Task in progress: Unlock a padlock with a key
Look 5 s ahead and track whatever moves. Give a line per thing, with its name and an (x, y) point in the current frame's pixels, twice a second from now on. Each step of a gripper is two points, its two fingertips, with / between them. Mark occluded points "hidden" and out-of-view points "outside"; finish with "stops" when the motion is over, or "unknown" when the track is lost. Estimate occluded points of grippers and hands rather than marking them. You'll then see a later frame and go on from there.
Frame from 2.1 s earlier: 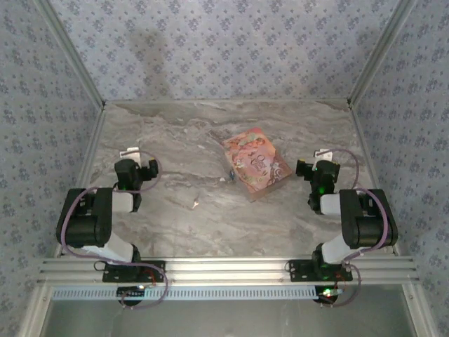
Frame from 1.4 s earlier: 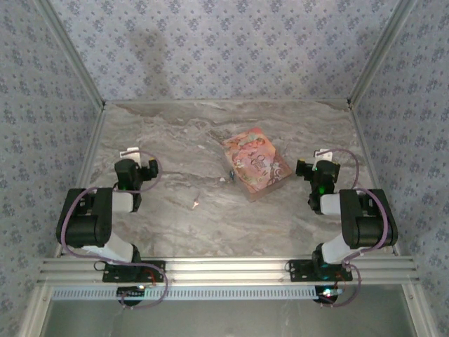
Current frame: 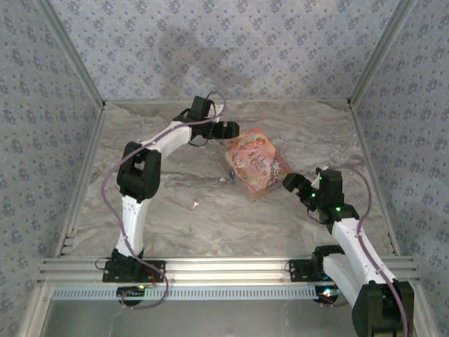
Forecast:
pink illustrated box: (256, 163) (253, 164) (245, 168) (235, 160) (233, 159) stops
small blue padlock: (232, 174) (232, 179) (234, 189) (232, 182) stops
robot's left gripper: (224, 131)/(239, 130) (225, 146)/(238, 146) (213, 159)/(227, 158) (202, 163)/(217, 161) (192, 162)/(211, 158) (178, 170)/(193, 167) (187, 201)/(197, 200) (191, 198)/(199, 197) (197, 197)/(197, 196) (196, 198)/(196, 198) (208, 180)/(208, 180)
robot's right gripper: (285, 178)/(300, 191) (277, 175)/(290, 187) (266, 161)/(278, 170) (251, 140)/(263, 147) (253, 141)/(268, 149) (256, 148)/(271, 153) (260, 177)/(275, 180) (264, 184)/(280, 187) (265, 186)/(280, 189) (267, 186)/(282, 189) (259, 180)/(271, 181)

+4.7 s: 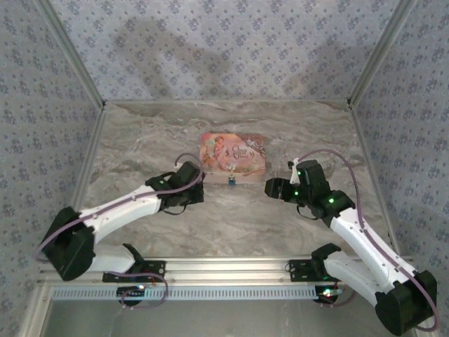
small metal key: hidden hidden (237, 179) (238, 179) (238, 178) (241, 174) (245, 171) (245, 172) (245, 174) (243, 170) (241, 164)
robot's left gripper: (198, 191)/(198, 191) (219, 175)/(219, 175) (233, 174)/(233, 174) (237, 178)/(237, 178) (237, 178)/(237, 178) (226, 174)/(232, 175) (231, 174)/(236, 175) (243, 176)/(244, 177) (245, 177)/(245, 177) (242, 170)/(242, 170) (242, 164)/(242, 164)
robot's right gripper: (266, 184)/(281, 187) (254, 179)/(263, 179) (245, 176)/(250, 176) (236, 171)/(240, 172) (236, 170)/(237, 170) (243, 163)/(243, 163) (244, 165)/(244, 165) (239, 170)/(239, 170) (238, 169)/(239, 169) (251, 170)/(253, 168) (247, 172)/(250, 167)

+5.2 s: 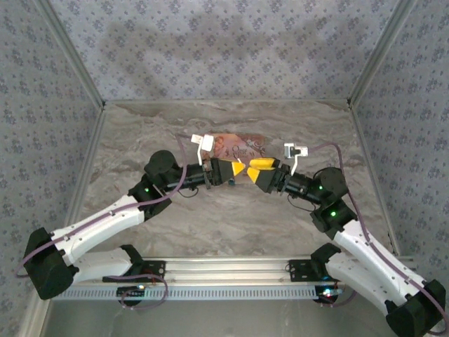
small metal key: (241, 161) (243, 162) (243, 162) (243, 161) (241, 172) (245, 168) (241, 171) (236, 173) hidden hidden hidden
robot's left gripper: (242, 162)/(242, 162) (246, 164)/(246, 164) (244, 163)/(244, 163) (243, 162)/(243, 162) (235, 158)/(236, 159) (226, 162)/(231, 162) (227, 160)/(235, 158) (234, 162)/(239, 160) (235, 161)/(238, 160) stops
robot's right gripper: (249, 169)/(251, 162) (245, 168)/(246, 161) (246, 169)/(246, 165) (246, 167)/(246, 167) (245, 171)/(245, 171) (248, 170)/(249, 170) (242, 173)/(243, 173) (241, 170)/(241, 169) (240, 169)/(241, 168) (237, 171)/(238, 170) (237, 173)/(241, 169)

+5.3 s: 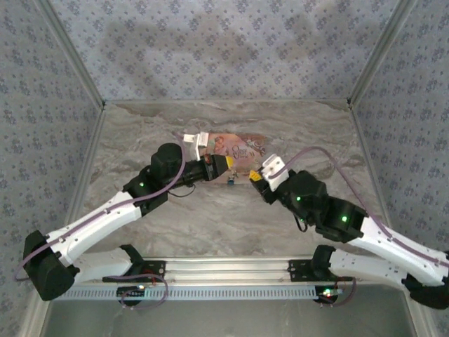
small metal key: (246, 175) (243, 168) (243, 165) (243, 163) (241, 164) (239, 165) (237, 166) hidden hidden hidden hidden
robot's left gripper: (231, 157)/(231, 157) (236, 153)/(236, 153) (242, 155)/(242, 155) (243, 153)/(243, 153) (242, 153)/(244, 154) (233, 151)/(239, 152) (228, 156)/(237, 157) (215, 184)/(230, 182) (212, 195)/(231, 195) (223, 188)/(242, 193) (230, 181)/(249, 187)
robot's right gripper: (251, 170)/(260, 162) (247, 163)/(253, 160) (247, 162)/(248, 159) (244, 164)/(245, 162) (244, 165)/(244, 164) (247, 169)/(248, 168) (251, 171)/(252, 171) (269, 155)/(270, 155) (260, 114)/(260, 115) (248, 111)/(248, 111) (241, 121)/(241, 121)

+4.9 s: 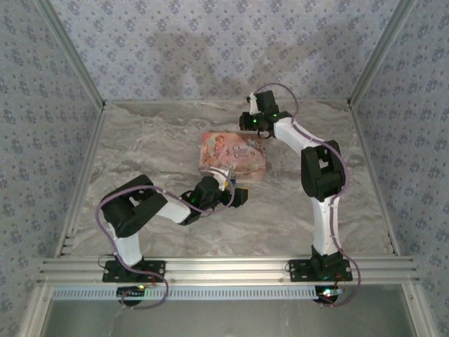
pink illustrated box: (233, 157) (236, 154) (236, 154) (236, 154) (237, 154) (243, 153) (247, 152) (248, 152) (247, 151) (247, 150) (242, 151)
small blue padlock: (233, 180) (239, 177) (239, 176) (236, 177) (234, 177) (241, 176) (245, 176) (245, 175) (248, 174) (250, 172) (243, 172)
robot's left gripper: (229, 181)/(248, 187) (238, 179)/(253, 186) (237, 178)/(248, 183) (234, 178)/(247, 182) (227, 177)/(244, 180) (238, 177)/(252, 181) (243, 178)/(256, 182) (240, 176)/(254, 180) (240, 175)/(256, 180) (249, 173)/(264, 178) (242, 173)/(256, 176)
robot's right gripper: (241, 119)/(241, 120) (240, 125)/(241, 125) (241, 125)/(241, 125) (242, 125)/(242, 125) (241, 126)/(241, 126) (242, 125)/(243, 125) (243, 125)/(243, 125) (263, 123)/(263, 123) (283, 141)/(284, 141) (280, 141)/(280, 141) (275, 142)/(276, 142)

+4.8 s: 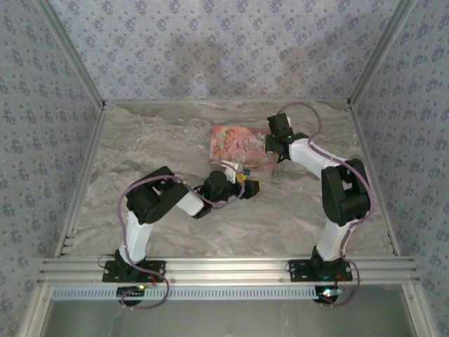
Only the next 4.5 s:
small blue padlock: (246, 172) (239, 173) (241, 172) (240, 173) (239, 173) (235, 173) stops
robot's left gripper: (247, 174)/(261, 178) (236, 173)/(249, 175) (241, 173)/(253, 174) (238, 176)/(250, 178) (238, 174)/(249, 177) (235, 173)/(247, 174) (235, 174)/(242, 173) stops

